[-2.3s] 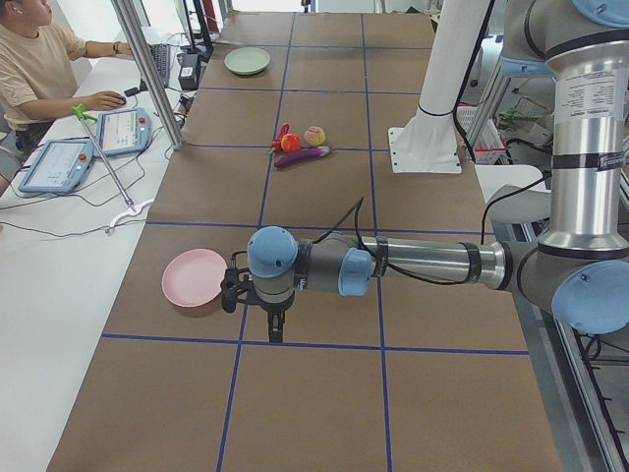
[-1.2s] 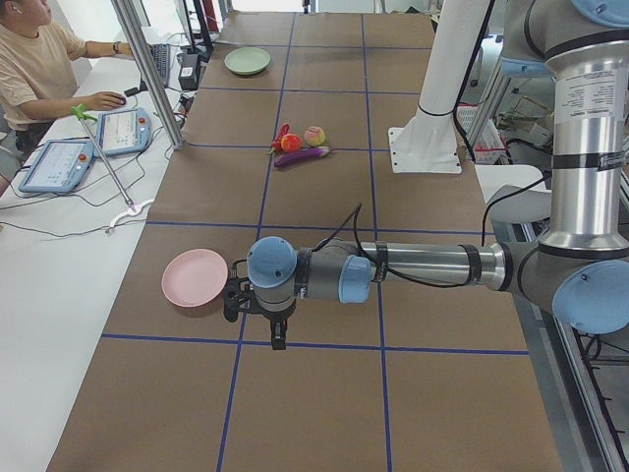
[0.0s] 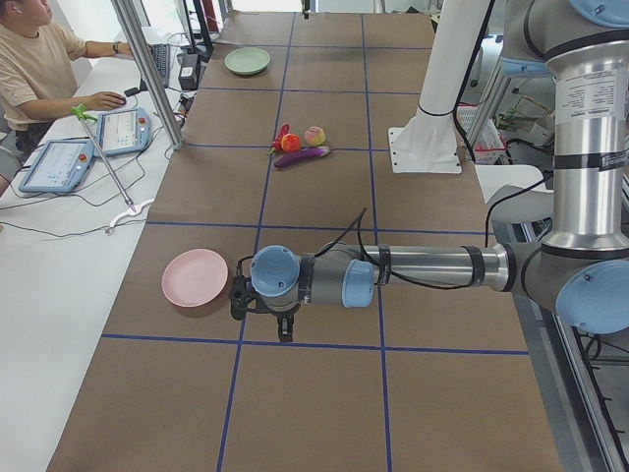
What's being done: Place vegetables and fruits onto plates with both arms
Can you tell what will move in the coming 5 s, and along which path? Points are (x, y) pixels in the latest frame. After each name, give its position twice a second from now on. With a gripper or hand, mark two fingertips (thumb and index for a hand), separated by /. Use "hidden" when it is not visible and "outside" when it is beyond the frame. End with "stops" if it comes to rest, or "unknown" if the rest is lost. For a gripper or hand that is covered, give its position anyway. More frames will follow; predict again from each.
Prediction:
robot's left gripper: (287, 330)/(287, 294) (281, 312)/(283, 278) (272, 284)/(273, 252) (265, 245)/(264, 216) (267, 238)/(267, 210) stops
robot's right gripper: (306, 21)/(304, 17) (306, 32)/(305, 29) (299, 51)/(300, 48) (297, 82)/(299, 77) (300, 108)/(301, 101) (308, 121)/(307, 114) (311, 128)/(306, 119) (314, 137)/(307, 128) (314, 139)/(307, 131) stops

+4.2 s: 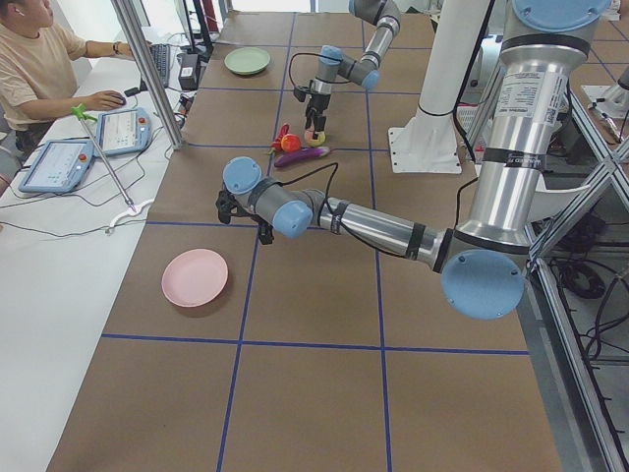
yellow-pink peach: (314, 136) (314, 136) (314, 135) (302, 118) (278, 77) (268, 61) (261, 53) (256, 46) (258, 50) (261, 54) (261, 55)
human hand on the left: (118, 95)/(126, 100) (117, 95)/(125, 100) (117, 95)/(125, 100) (117, 95)/(125, 100) (117, 95)/(125, 100) (121, 90)/(129, 93) (127, 84)/(136, 84) (133, 78)/(142, 76) (134, 79)/(143, 78) (135, 79)/(144, 80) (122, 83)/(129, 80)
robot's left gripper: (270, 238)/(270, 210) (270, 238)/(270, 210) (269, 235)/(269, 207) (270, 208)/(264, 183) (276, 188)/(269, 166) (293, 165)/(287, 145) (307, 161)/(303, 142) (314, 158)/(312, 141) (312, 152)/(311, 138) (307, 157)/(307, 142) (307, 162)/(307, 148)
robot's right gripper: (314, 140)/(307, 131) (317, 142)/(309, 132) (317, 142)/(311, 134) (304, 123)/(300, 117) (278, 81)/(278, 77) (259, 56)/(262, 51) (254, 50)/(258, 43) stops

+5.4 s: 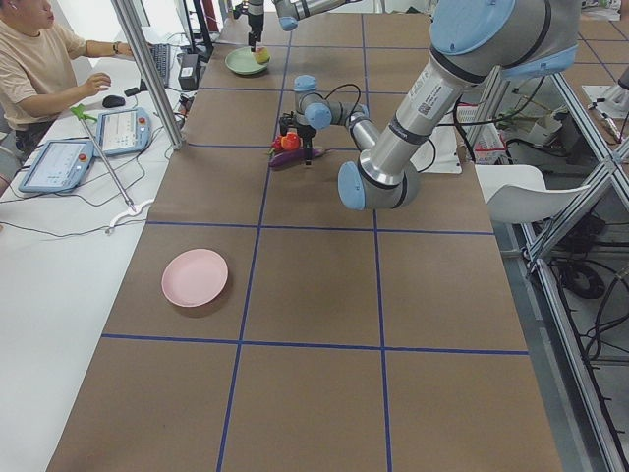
purple eggplant: (298, 156) (292, 160) (286, 164) (270, 177) (238, 209) (213, 235) (204, 247) (196, 260) (193, 265) stops
human hand on the left: (106, 87)/(111, 80) (109, 90)/(115, 87) (112, 93)/(120, 95) stops
human hand on the right: (143, 51)/(150, 46) (102, 35)/(104, 28) (60, 19)/(58, 11) (55, 16)/(50, 7) stops
robot's left gripper: (308, 165)/(307, 151) (306, 157)/(306, 150) (300, 159)/(299, 153) (285, 177)/(282, 171) (254, 206)/(252, 199) (220, 248)/(219, 241) (208, 266)/(206, 252) (218, 245)/(215, 222) (224, 222)/(218, 199) (224, 216)/(218, 194) (225, 216)/(218, 193)
robot's right gripper: (254, 53)/(259, 44) (253, 53)/(259, 44) (253, 53)/(258, 43) (250, 53)/(255, 45) (260, 63)/(267, 58) (274, 72)/(282, 69) (283, 84)/(291, 81) (286, 102)/(296, 99) (283, 117)/(294, 113) (289, 134)/(300, 129) (288, 140)/(299, 134)

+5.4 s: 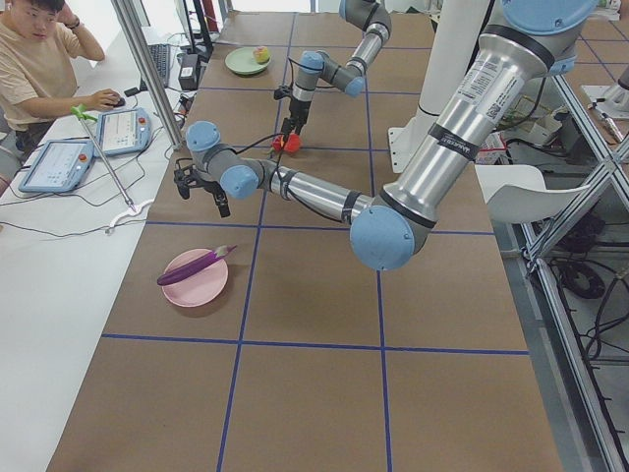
round red fruit: (291, 143) (291, 143) (290, 141) (274, 110) (259, 80) (243, 50) (241, 51) (239, 53) stops
red chili pepper: (279, 139) (279, 139) (279, 139) (279, 139) (279, 139) (279, 139) (279, 139) (279, 139) (279, 139) (279, 140) (264, 154)
robot's left gripper: (225, 216)/(219, 193) (225, 216)/(219, 193) (229, 210)/(223, 187) (245, 179)/(239, 159) (267, 153)/(254, 137) (277, 144)/(262, 130) (282, 143)/(267, 131) (288, 138)/(272, 127) (285, 141)/(269, 130) (285, 144)/(270, 134) (280, 142)/(274, 137)
robot's right gripper: (285, 142)/(296, 136) (285, 144)/(296, 137) (285, 141)/(293, 136) (267, 108)/(276, 104) (248, 72)/(256, 66) (240, 53)/(247, 46) stops

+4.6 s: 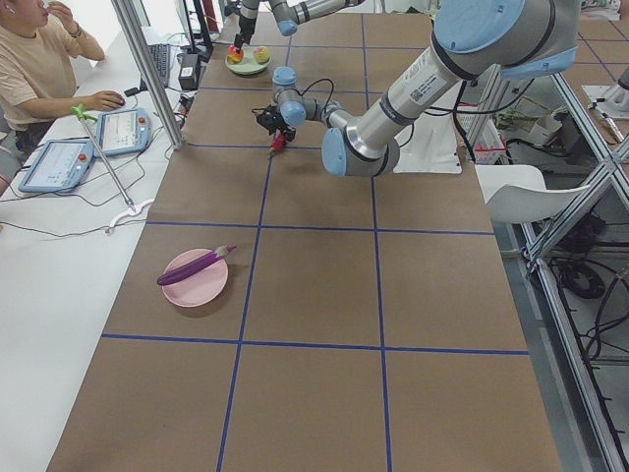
red chili pepper: (279, 141) (258, 158) (237, 176) (216, 194) (207, 241) (203, 277) (207, 288) stops
human hand on the right: (51, 13)/(45, 7) (55, 23)/(53, 22) (59, 33)/(62, 36) (64, 43)/(70, 51) (64, 45)/(72, 53) (65, 45)/(73, 53) (65, 45)/(73, 53) (65, 45)/(73, 53) (65, 45)/(73, 53) (60, 38)/(59, 35) (54, 29)/(43, 16)
robot's left gripper: (285, 144)/(271, 135) (277, 139)/(271, 135) (250, 141)/(245, 136) (222, 197)/(218, 190) (205, 258)/(202, 250) (207, 283)/(205, 275) (206, 289)/(202, 274) (206, 274)/(202, 250) (240, 251)/(239, 223) (272, 277)/(278, 247) (299, 290)/(303, 258)
robot's right gripper: (239, 55)/(247, 46) (239, 55)/(247, 46) (248, 52)/(256, 44) (271, 44)/(278, 39) (281, 41)/(287, 35) (283, 41)/(288, 35) (283, 41)/(289, 35) (283, 35)/(289, 30) (291, 19)/(294, 15) (299, 6)/(299, 0) (312, 6)/outside

